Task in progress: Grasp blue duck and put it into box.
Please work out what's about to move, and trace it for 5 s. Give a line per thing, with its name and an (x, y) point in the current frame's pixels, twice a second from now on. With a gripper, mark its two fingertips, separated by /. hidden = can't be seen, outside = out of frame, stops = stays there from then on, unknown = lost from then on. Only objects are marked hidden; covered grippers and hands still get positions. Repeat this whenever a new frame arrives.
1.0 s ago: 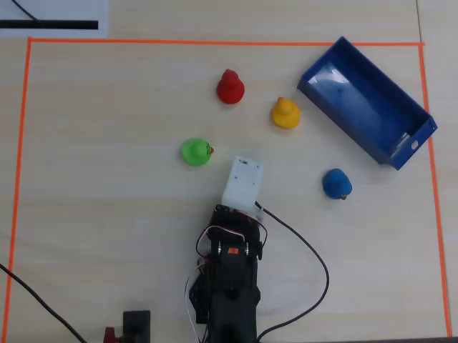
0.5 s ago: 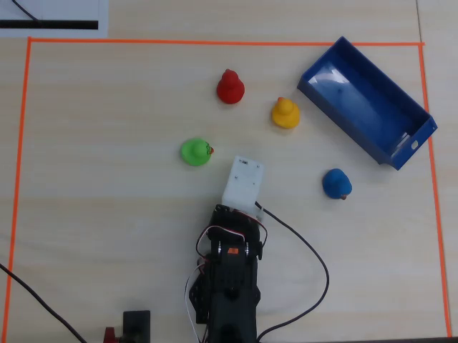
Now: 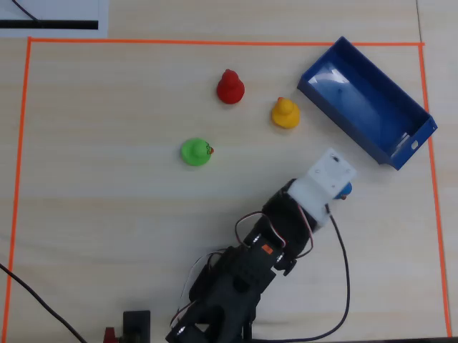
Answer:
blue rubber duck: (337, 184) (337, 184) (337, 184) hidden hidden (337, 184) (342, 180) (355, 172) (367, 163) (361, 106) (372, 86)
gripper: (312, 189)/(309, 186) (382, 222)/(372, 198) (357, 192)/(336, 154) (367, 183)/(347, 146) (360, 188)/(340, 152) (354, 189)/(334, 154) (347, 192)/(327, 159) (345, 196)/(333, 178) (364, 177)/(361, 169) (358, 110)/(355, 103) (374, 88)/(371, 82)

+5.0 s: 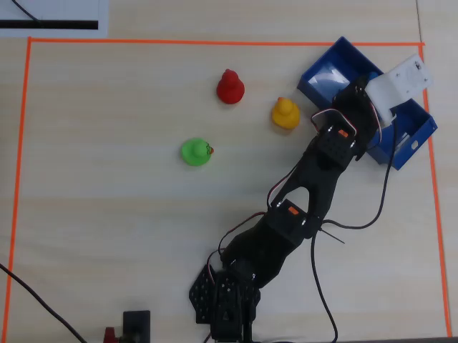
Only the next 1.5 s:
blue rubber duck: (372, 86) (371, 100) stops
gripper: (374, 88)/(371, 82) (377, 106)/(359, 73) (266, 140)/(264, 137) (228, 191)/(228, 191)

